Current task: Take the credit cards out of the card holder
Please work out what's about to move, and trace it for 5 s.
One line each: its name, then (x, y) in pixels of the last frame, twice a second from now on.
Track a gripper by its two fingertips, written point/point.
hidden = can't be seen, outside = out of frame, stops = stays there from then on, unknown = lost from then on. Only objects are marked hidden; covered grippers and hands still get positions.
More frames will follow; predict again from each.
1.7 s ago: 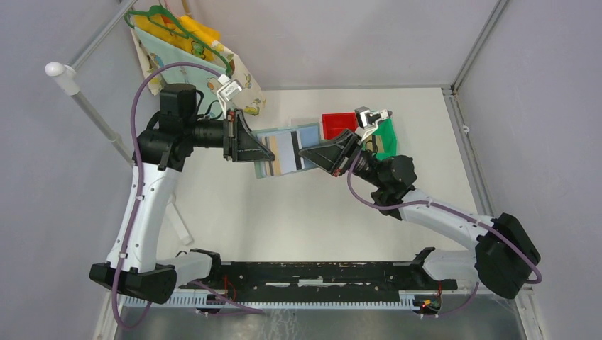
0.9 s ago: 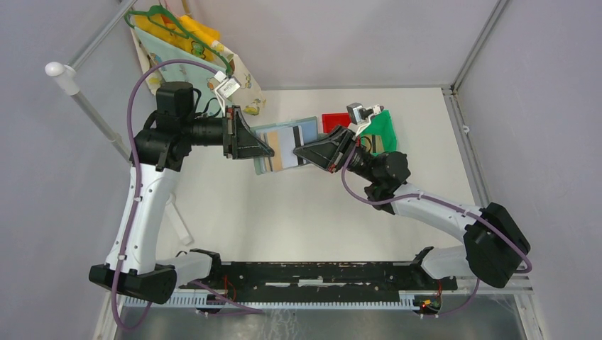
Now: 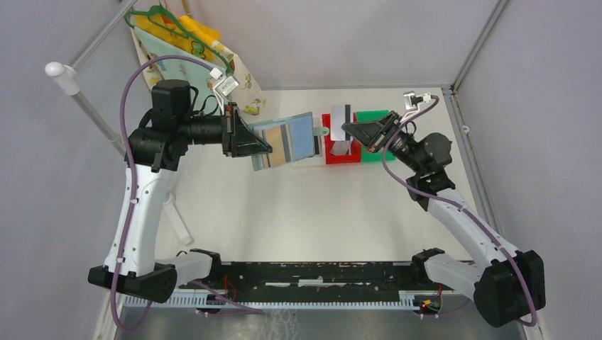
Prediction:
green card holder with blue sleeves: (283, 142) (283, 143) (283, 142) (282, 142) (283, 141) (284, 137) (284, 129) (282, 118) (279, 118) (277, 121) (271, 140)
silver card with black stripe: (340, 123) (349, 129) (345, 134) (339, 139) (342, 144) (342, 145) hidden hidden hidden (342, 146) (342, 146)
gold credit card: (276, 146) (276, 147) (275, 147) (275, 147) (275, 145) (277, 141) (277, 134) (276, 124) (272, 127) (268, 133) (266, 154)
robot's left gripper: (271, 146)/(272, 147) (270, 147)/(272, 149) (270, 146)/(271, 148) (270, 146)/(271, 148) (270, 147)/(271, 149) (270, 145)/(272, 147) (271, 135)/(273, 137) (269, 125)/(270, 127) (269, 127)/(270, 129) (265, 139)/(270, 152) (263, 149)/(267, 169)
robot's right gripper: (344, 124)/(344, 124) (358, 130)/(358, 130) (340, 129)/(340, 129) (338, 133)/(339, 133) (340, 128)/(348, 128) (314, 127)/(334, 117) (316, 147)/(328, 135) (301, 155)/(307, 141) (304, 136)/(304, 128) (301, 124)/(301, 124) (289, 152)/(289, 152)

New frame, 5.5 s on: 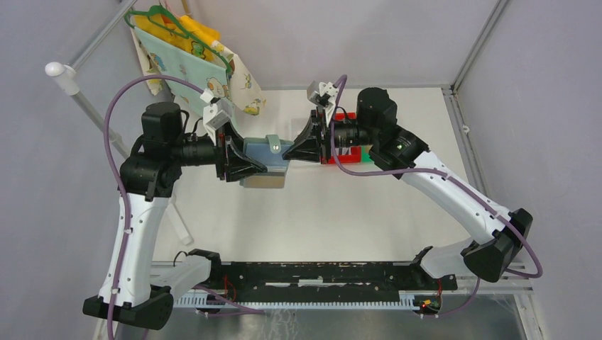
green card holder with blue sleeves: (265, 162) (263, 156) (262, 148) (262, 142) (262, 137) (261, 134) (261, 133) (261, 135) (261, 139) (261, 143) (261, 148)
gold credit card: (264, 178) (263, 175) (263, 167) (264, 162) (264, 157) (264, 155) (263, 154) (263, 156) (263, 159) (262, 153) (261, 150)
robot's left gripper: (265, 156)/(267, 168) (267, 163)/(267, 164) (269, 148)/(269, 148) (269, 130)/(269, 130) (269, 129)/(269, 129) (269, 129)/(269, 129) (268, 127)/(268, 127) (268, 128)/(268, 128) (269, 133)/(269, 133) (269, 137)/(269, 137) (268, 140)/(268, 140)
robot's right gripper: (284, 154)/(284, 154) (277, 156)/(277, 156) (282, 167)/(285, 140) (293, 172)/(293, 147) (290, 165)/(288, 144) (287, 163)/(284, 145) (287, 158)/(284, 141) (283, 156)/(279, 139) (276, 160)/(269, 142) (270, 150)/(264, 136) (268, 142)/(267, 141)

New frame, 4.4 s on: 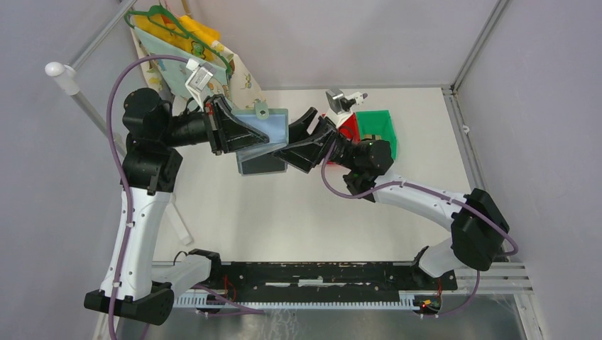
green card holder with blue sleeves: (261, 142) (261, 147) (262, 153) (262, 172) (268, 175) (271, 171) (272, 166) (272, 160) (266, 145) (259, 132) (258, 127)
gold credit card: (262, 153) (261, 150) (261, 149) (257, 169) (258, 174) (264, 169) (266, 165) (264, 162) (261, 146) (256, 132) (256, 128)
black credit card: (263, 162) (264, 168) (265, 174) (269, 190) (274, 191) (278, 187) (279, 181) (279, 175) (276, 160) (271, 145) (271, 141)
robot's left gripper: (269, 136)/(269, 136) (269, 140)/(269, 140) (253, 115)/(259, 122) (257, 118)/(263, 134) (262, 160)/(263, 175) (259, 173)/(260, 181) (267, 160)/(268, 166) (269, 158)/(269, 158) (266, 143)/(266, 143) (259, 127)/(259, 127) (260, 124)/(260, 124)
robot's right gripper: (271, 151)/(265, 137) (269, 143)/(267, 140) (269, 146)/(269, 146) (268, 166)/(268, 166) (265, 166)/(265, 166) (270, 159)/(270, 159) (270, 157)/(270, 157) (271, 160)/(269, 150) (291, 139)/(295, 119) (286, 148)/(285, 136) (270, 153)/(266, 147)

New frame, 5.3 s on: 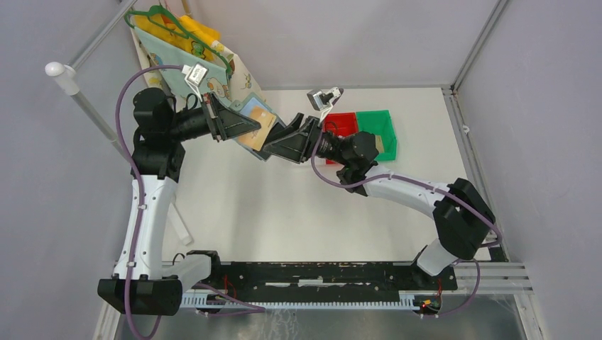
green card holder with blue sleeves: (258, 127) (257, 130) (258, 134) (258, 129) (257, 134) (255, 140) (255, 146) (255, 152) (256, 157) (258, 166) (259, 179)
gold credit card: (257, 128) (258, 132) (262, 136) (274, 141) (332, 129) (351, 133) (367, 141) (374, 144) (374, 144) hidden hidden
black credit card: (270, 141) (268, 146) (267, 150) hidden (267, 150) (265, 156) (263, 162) (263, 168) (263, 173) (263, 181) (262, 193)
robot's left gripper: (260, 124)/(260, 124) (260, 127)/(260, 127) (260, 128)/(260, 128) (259, 121)/(259, 122) (258, 126)/(258, 126) (259, 136)/(259, 136) (258, 141)/(258, 141) (258, 144)/(258, 144) (259, 147)/(259, 147) (263, 163)/(263, 164) (266, 175)/(266, 175)
robot's right gripper: (263, 147)/(259, 142) (256, 141)/(256, 141) (260, 145)/(260, 145) (268, 154)/(268, 154) (331, 139)/(331, 139) (371, 134)/(371, 134) (375, 131)/(375, 131) (365, 141)/(375, 140) (338, 111)/(358, 102) (279, 162)/(280, 135) (269, 188)/(265, 168)

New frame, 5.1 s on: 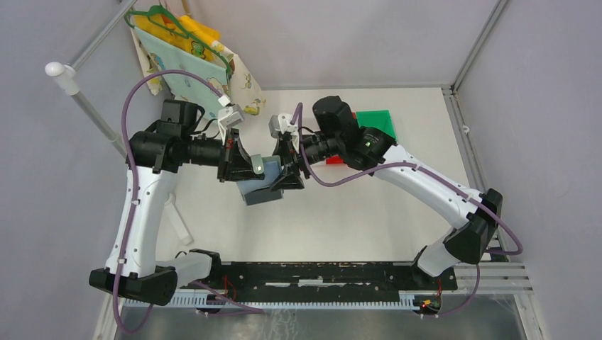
green card holder with blue sleeves: (260, 180) (270, 165) (289, 134) (287, 135) (282, 137) (286, 140) (289, 144) (288, 153) (291, 154) stops
black credit card: (262, 194) (267, 181) (278, 152) (277, 157) (269, 154) (272, 154) (275, 155) (274, 160) (277, 159) stops
robot's left gripper: (265, 174)/(265, 175) (264, 168)/(266, 187) (266, 156)/(271, 179) (272, 155)/(270, 182) (273, 156)/(270, 185) (275, 155)/(275, 164) (277, 157)/(278, 160) (274, 167)/(274, 170) (274, 162)/(275, 179) (276, 157)/(277, 166) (279, 157)/(279, 161)
robot's right gripper: (270, 189)/(267, 170) (266, 177)/(266, 177) (299, 143)/(299, 143) (296, 150)/(296, 150) (294, 148)/(294, 148) (295, 154)/(295, 154) (299, 155)/(300, 134) (289, 150)/(291, 144) (294, 150)/(294, 150) (299, 150)/(299, 149) (301, 155)/(299, 141)

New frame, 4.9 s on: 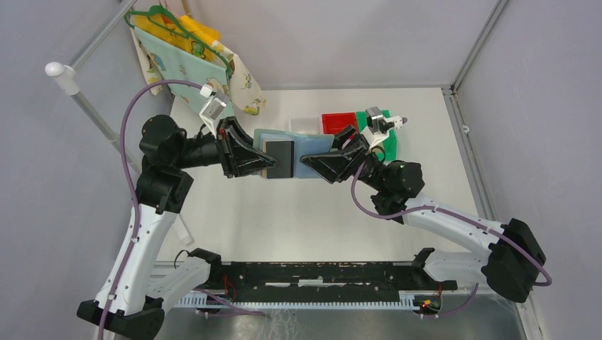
green card holder with blue sleeves: (293, 154) (291, 157) (286, 154) (281, 151) (281, 153) (279, 157) (279, 158) (279, 153) stops
black credit card: (279, 160) (278, 160) (277, 157) (275, 154) (275, 156) (275, 159) (275, 159) (277, 156) (280, 156) (282, 154) (292, 153)
robot's right gripper: (301, 156)/(298, 145) (329, 127)/(331, 112) (295, 162)/(293, 153) (287, 170)/(285, 162) (280, 171)/(278, 166) (278, 172)/(277, 171) (278, 170)/(278, 170) (281, 167)/(281, 167) (284, 170)/(283, 165) (282, 161)/(281, 160) (300, 158)/(300, 158)

